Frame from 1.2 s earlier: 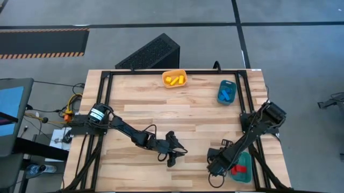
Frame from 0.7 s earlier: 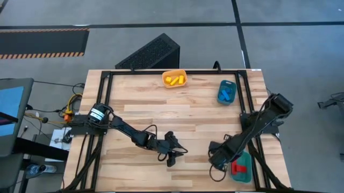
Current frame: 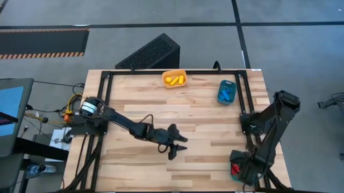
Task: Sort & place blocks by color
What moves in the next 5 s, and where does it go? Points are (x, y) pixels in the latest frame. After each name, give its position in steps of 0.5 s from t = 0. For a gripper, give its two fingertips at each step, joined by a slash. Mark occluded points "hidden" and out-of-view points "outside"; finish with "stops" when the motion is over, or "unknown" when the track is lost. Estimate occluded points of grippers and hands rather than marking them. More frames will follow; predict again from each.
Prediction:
robot's left gripper: (186, 143)/(187, 149) (186, 128)/(186, 133) (174, 105)/(174, 109) (156, 92)/(156, 92) (155, 86)/(155, 86) (161, 88)/(161, 88) (150, 96)/(150, 96) (141, 99)/(141, 99) (136, 103)/(136, 103) (134, 105)/(134, 105) (136, 107)/(136, 107)
robot's right gripper: (244, 166)/(245, 161) (240, 165)/(245, 157) (201, 138)/(205, 132) (196, 98)/(196, 97) (202, 92)/(202, 92) (214, 89)/(214, 89) (217, 101)/(217, 101) (218, 115)/(218, 115) (219, 116)/(219, 116) (220, 116)/(220, 116) (217, 114)/(217, 114)

